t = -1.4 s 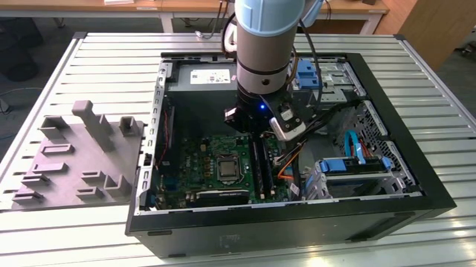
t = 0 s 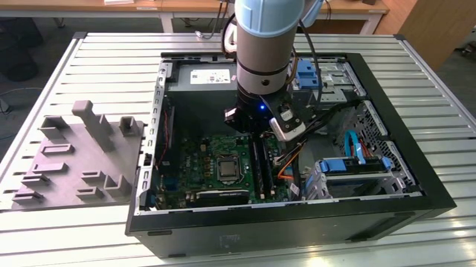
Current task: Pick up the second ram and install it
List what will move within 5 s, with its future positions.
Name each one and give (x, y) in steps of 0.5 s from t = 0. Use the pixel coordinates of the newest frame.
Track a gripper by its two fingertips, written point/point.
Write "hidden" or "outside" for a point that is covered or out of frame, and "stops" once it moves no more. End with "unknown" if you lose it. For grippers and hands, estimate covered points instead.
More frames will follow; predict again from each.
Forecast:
gripper: (261, 149)/(260, 149) (261, 149)/(260, 149) (261, 148)/(261, 148) (262, 144)/(261, 144) (262, 144)/(261, 144) (262, 146)/(262, 146) (263, 150)/(262, 150) (263, 154)/(263, 154) (263, 156)/(263, 156) (264, 158)/(263, 158) (264, 161)/(264, 161)

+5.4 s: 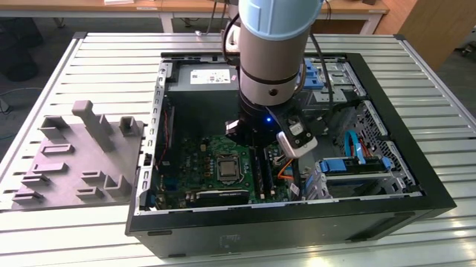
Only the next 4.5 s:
gripper: (264, 163)/(264, 163) (265, 167)/(265, 167) (265, 170)/(265, 170) (266, 174)/(265, 174) (266, 177)/(266, 177) (266, 179)/(266, 179) (267, 182)/(266, 182) (268, 182)/(267, 182) (267, 183)/(267, 183) (267, 187)/(266, 187)

